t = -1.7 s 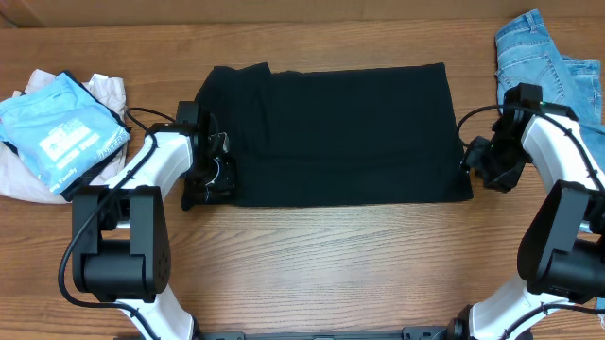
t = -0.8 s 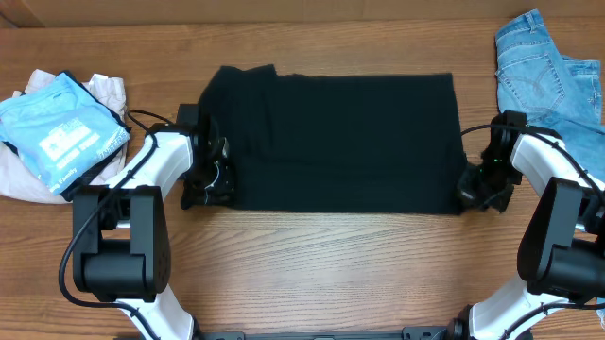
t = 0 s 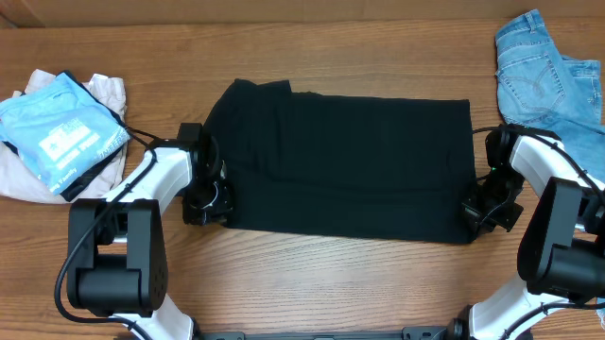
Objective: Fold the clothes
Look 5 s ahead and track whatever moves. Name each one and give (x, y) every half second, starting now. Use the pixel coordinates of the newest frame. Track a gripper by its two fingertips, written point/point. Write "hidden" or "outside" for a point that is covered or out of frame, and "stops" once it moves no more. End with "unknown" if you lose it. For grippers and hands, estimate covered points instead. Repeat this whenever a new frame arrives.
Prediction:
robot's left gripper: (227, 223)/(227, 223) (217, 213)/(220, 213) (190, 134)/(225, 131) (217, 67)/(243, 62) (226, 98)/(250, 92) (219, 69)/(245, 64) (232, 86)/(245, 83) (246, 85)/(246, 85) (239, 87)/(240, 87) stops
robot's right gripper: (477, 236)/(477, 236) (474, 202)/(496, 216) (484, 165)/(512, 181) (483, 142)/(511, 158) (482, 143)/(510, 158) (482, 143)/(510, 159) (482, 145)/(510, 161) (482, 145)/(510, 160) (473, 97)/(503, 110) (456, 89)/(483, 98) (445, 94)/(464, 99)

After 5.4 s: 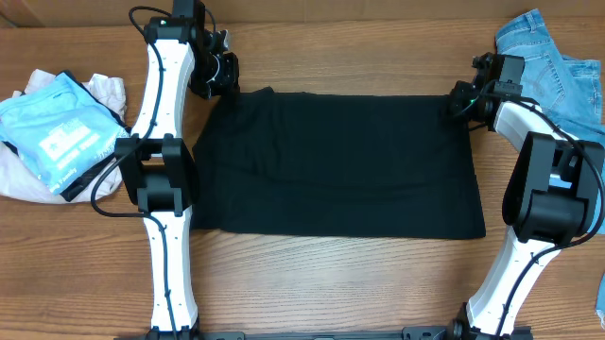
black t-shirt: (337, 164) (335, 167) (335, 171) (337, 178) (340, 186) (340, 191) (340, 196) stops
robot's left gripper: (238, 90)/(238, 90) (235, 92)/(236, 92) (223, 82)/(223, 82) (219, 104)/(220, 104) (228, 131)/(228, 131) (220, 153)/(220, 153) (229, 176)/(230, 176) (220, 186)/(224, 186) (213, 187)/(228, 186) (220, 182)/(234, 181) (228, 171)/(242, 171)
robot's right gripper: (452, 99)/(458, 100) (459, 108)/(459, 108) (484, 109)/(484, 109) (491, 131)/(492, 131) (495, 145)/(495, 145) (492, 158)/(492, 158) (486, 181)/(487, 181) (486, 188)/(500, 193) (474, 185)/(486, 190) (472, 182)/(491, 191) (469, 184)/(494, 203)

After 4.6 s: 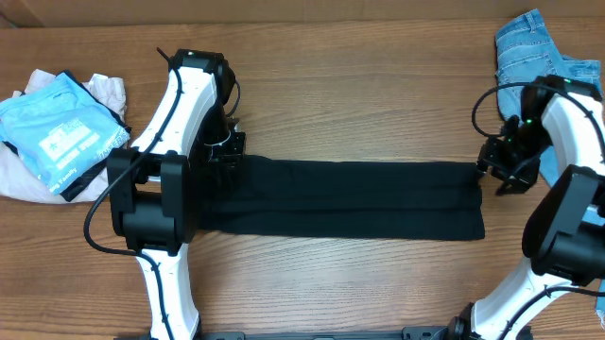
black t-shirt: (340, 198) (340, 198) (340, 198) (340, 198) (341, 197) (346, 193) (326, 193) (312, 194) stops
robot's left gripper: (221, 181)/(233, 181) (230, 171)/(245, 171) (231, 171)/(247, 171) (231, 171)/(247, 171) (233, 171)/(245, 171) (207, 154)/(220, 152) (210, 153)/(223, 151) (210, 154)/(223, 151) (209, 154)/(223, 151) (208, 156)/(224, 153) (204, 178)/(232, 173)
robot's right gripper: (473, 182)/(497, 194) (463, 190)/(488, 209) (458, 193)/(483, 212) (460, 201)/(474, 211) (465, 203)/(465, 203) (483, 169)/(483, 169) (401, 173)/(401, 173) (345, 180)/(345, 180) (330, 190)/(336, 189) (316, 198)/(325, 194) (386, 147)/(410, 147)

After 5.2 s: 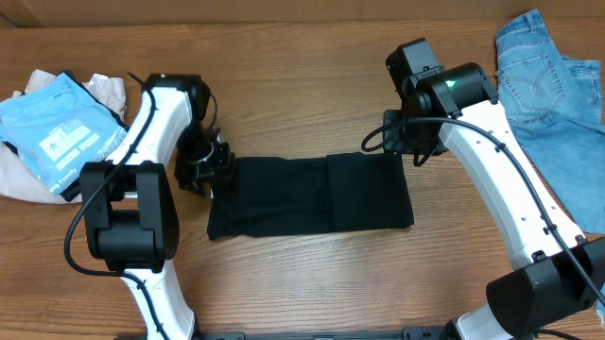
black t-shirt: (310, 195) (312, 195) (289, 194) (216, 180) (232, 180) (256, 183) (268, 185) stops
robot's left gripper: (206, 195)/(234, 190) (228, 208)/(241, 205) (205, 196)/(205, 196) (135, 165)/(136, 165) (204, 148)/(205, 148) (264, 162)/(268, 162) (268, 168)/(273, 168) (294, 193)/(320, 201) (249, 153)/(276, 156) (202, 124)/(231, 118) (191, 134)/(219, 126)
robot's right gripper: (392, 146)/(416, 146) (393, 145)/(416, 146) (394, 147)/(417, 148) (402, 144)/(426, 146) (430, 138)/(454, 142) (430, 138)/(454, 142) (430, 138)/(454, 142) (430, 138)/(454, 142) (409, 136)/(434, 139) (322, 151)/(343, 146) (260, 190)/(282, 182)

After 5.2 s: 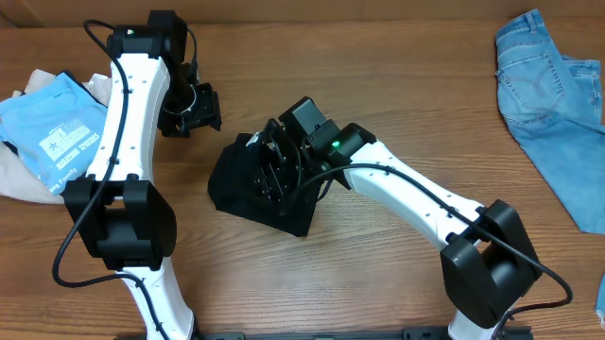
black t-shirt: (268, 183) (268, 183) (271, 185) (272, 186) (272, 186) (272, 186) (279, 186) (314, 186) (330, 184) stops
robot's left gripper: (191, 135)/(219, 128) (190, 135)/(219, 128) (189, 144)/(219, 136) (189, 145)/(219, 139) (189, 145)/(219, 139) (188, 146)/(219, 139) (188, 146)/(219, 140) (193, 146)/(223, 140) (221, 143)/(251, 143) (245, 142)/(271, 145) (315, 170)/(329, 176)
robot's right gripper: (253, 194)/(275, 186) (260, 206)/(263, 205) (290, 219)/(301, 218) (287, 192)/(311, 190) (265, 170)/(287, 168) (269, 169)/(291, 166) (293, 190)/(294, 190) (334, 187)/(345, 187) (350, 186)/(362, 185) (364, 143)/(383, 145) (417, 142)/(434, 147)

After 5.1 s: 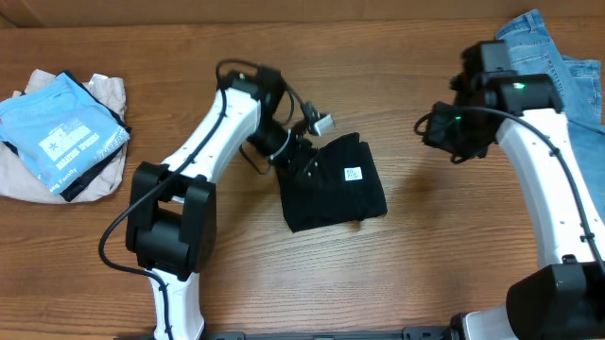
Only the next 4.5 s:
black t-shirt: (331, 184) (332, 186) (333, 187) (332, 186) (331, 185) (331, 185) (330, 187) (277, 156) (188, 123) (119, 105)
robot's left gripper: (322, 180)/(333, 184) (338, 207)/(351, 208) (353, 211)/(367, 213) (331, 128)/(360, 150) (294, 125)/(318, 148) (302, 141)/(322, 165) (315, 168)/(316, 169) (269, 141)/(270, 141) (164, 101)/(165, 101) (95, 87)/(97, 87)

